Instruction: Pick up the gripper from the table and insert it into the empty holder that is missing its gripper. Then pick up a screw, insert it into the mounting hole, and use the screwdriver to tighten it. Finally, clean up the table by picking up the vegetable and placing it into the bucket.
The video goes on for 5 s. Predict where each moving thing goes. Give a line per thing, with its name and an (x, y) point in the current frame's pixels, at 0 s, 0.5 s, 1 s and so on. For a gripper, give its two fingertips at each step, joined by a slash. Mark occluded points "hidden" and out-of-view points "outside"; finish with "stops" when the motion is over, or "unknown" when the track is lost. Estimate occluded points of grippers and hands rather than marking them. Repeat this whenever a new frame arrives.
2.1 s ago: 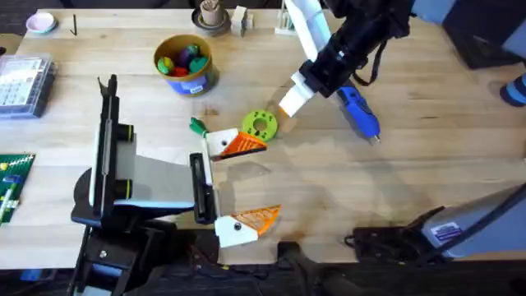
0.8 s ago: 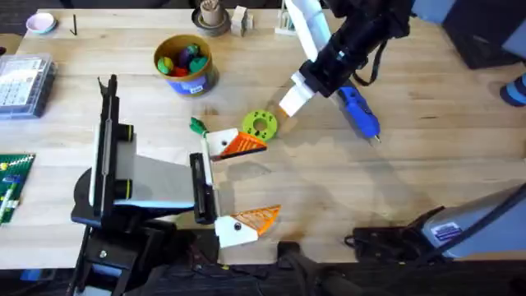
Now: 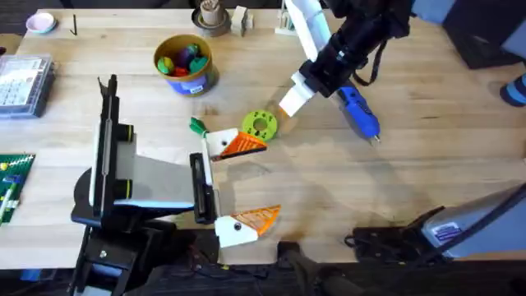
right gripper: (279, 110)/(284, 114) (279, 110)/(284, 114) (279, 110)/(284, 114) (277, 109)/(282, 114) (273, 108)/(278, 112) (269, 106)/(274, 111) (261, 115)/(266, 119) (253, 126)/(258, 130) (248, 133)/(252, 137) stops

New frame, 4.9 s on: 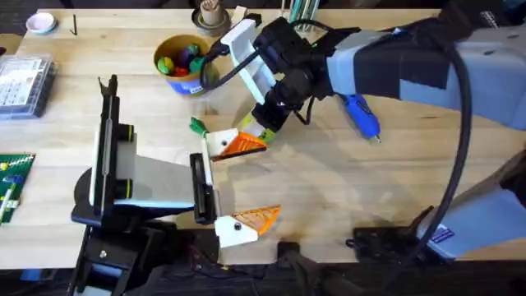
right gripper: (245, 132)/(251, 136) (250, 133)/(255, 137) (252, 135)/(257, 139) stops

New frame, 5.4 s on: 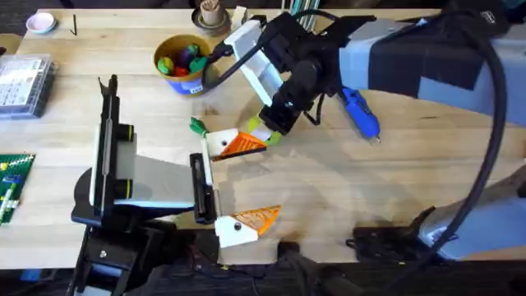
green round screw holder: (265, 130) (265, 130) (265, 130) (265, 130) (265, 130) (267, 131) (274, 124) (277, 120) stops
right gripper: (254, 133)/(260, 138) (254, 133)/(260, 138) (255, 133)/(261, 138) (255, 133)/(261, 138) (257, 134)/(263, 139) (259, 134)/(264, 138) (267, 122)/(271, 126) (272, 101)/(276, 103) (271, 87)/(275, 90) (251, 109)/(256, 111) (231, 130)/(236, 131)

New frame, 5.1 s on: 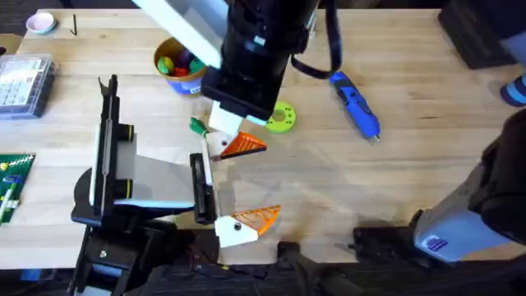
left gripper: (266, 148)/(280, 206) (266, 148)/(280, 206) (266, 148)/(280, 206) (267, 149)/(280, 206) (268, 150)/(280, 208) (268, 150)/(280, 207) (271, 164)/(277, 191) (272, 172)/(274, 180) stops
right gripper: (227, 134)/(232, 136) (220, 142)/(225, 144) (220, 142)/(225, 144) (220, 144)/(225, 146) (222, 146)/(227, 147) (200, 135)/(224, 142) (245, 69)/(265, 67) (300, 31)/(322, 23) (357, 41)/(390, 32) (349, 85)/(378, 76) (340, 102)/(369, 93)

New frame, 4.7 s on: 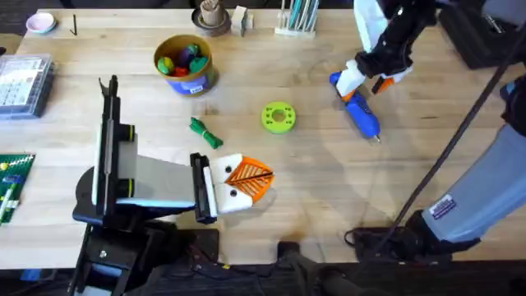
blue electric screwdriver: (355, 106) (360, 105) (360, 105) (361, 105) (362, 106) (372, 58) (404, 59) (435, 59) (448, 59) (384, 49) (302, 43)
right gripper: (345, 102)/(374, 93) (336, 103)/(366, 93) (334, 104)/(364, 94) (336, 103)/(364, 94) (345, 101)/(367, 94) (356, 52)/(378, 44) (386, 51)/(406, 43) (416, 51)/(434, 41) (428, 52)/(448, 40) (367, 43)/(399, 20) (280, 41)/(321, 6)

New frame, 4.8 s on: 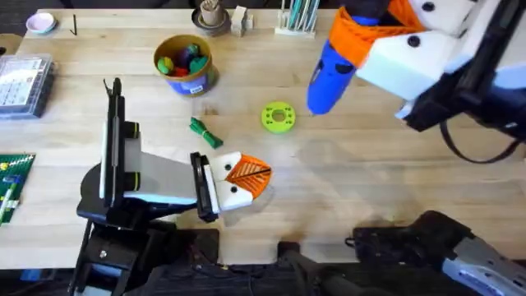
blue electric screwdriver: (348, 39) (254, 48) (209, 69) (198, 86) (198, 90) (197, 94) (196, 95) (226, 85) (282, 66) (318, 58) (313, 71)
right gripper: (332, 33)/(372, 2) (228, 53)/(270, 14) (185, 85)/(224, 39) (176, 102)/(212, 54) (176, 106)/(210, 59) (175, 108)/(207, 63) (173, 109)/(205, 65) (204, 94)/(233, 56) (263, 67)/(287, 39) (300, 55)/(318, 36) (294, 76)/(301, 59)

